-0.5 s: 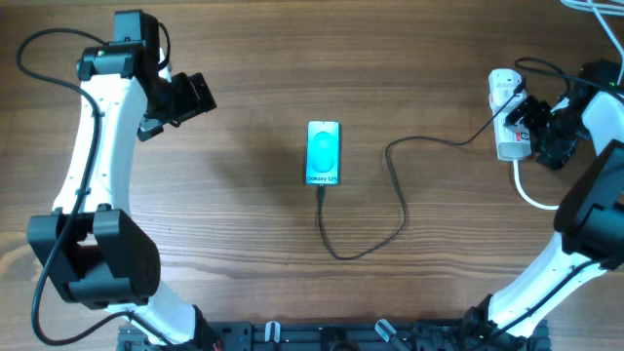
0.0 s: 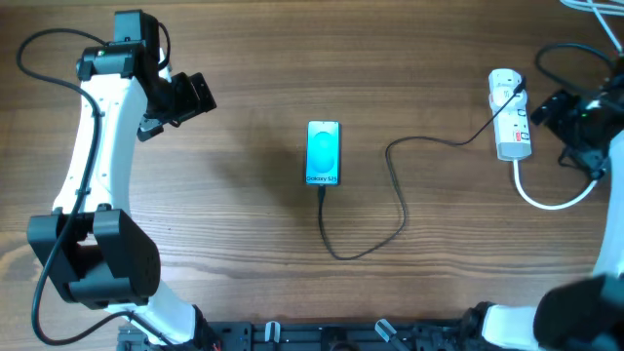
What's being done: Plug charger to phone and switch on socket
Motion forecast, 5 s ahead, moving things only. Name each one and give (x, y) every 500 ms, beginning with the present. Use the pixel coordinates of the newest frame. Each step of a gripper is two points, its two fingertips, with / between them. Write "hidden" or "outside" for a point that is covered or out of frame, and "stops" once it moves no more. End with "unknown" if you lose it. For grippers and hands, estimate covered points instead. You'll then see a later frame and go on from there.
robot's left gripper: (164, 128)/(210, 108) (164, 129)/(209, 108) (164, 129)/(209, 108) (164, 129)/(209, 108) (164, 129)/(209, 108) (164, 129)/(209, 108) (164, 129)/(209, 108) (164, 129)/(209, 108) (164, 129)/(209, 108) (146, 119)/(196, 99) (156, 188)/(210, 184)
robot's right gripper: (534, 121)/(576, 158) (502, 168)/(568, 186) (499, 194)/(565, 209) (474, 202)/(541, 191) (427, 195)/(482, 172) (431, 185)/(488, 167) (449, 180)/(503, 177) stops

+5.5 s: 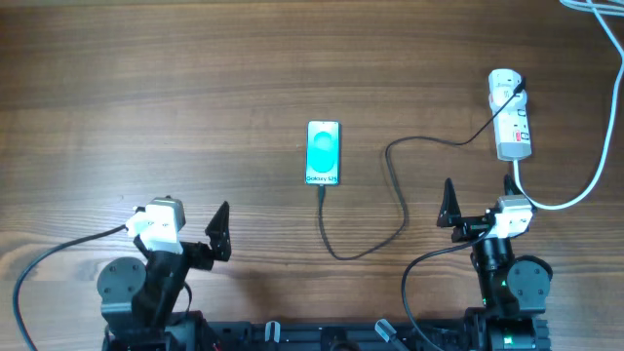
robot's left gripper: (172, 198)/(225, 203) (169, 179)/(223, 186) (165, 187)/(215, 185) (157, 187)/(210, 186) stops

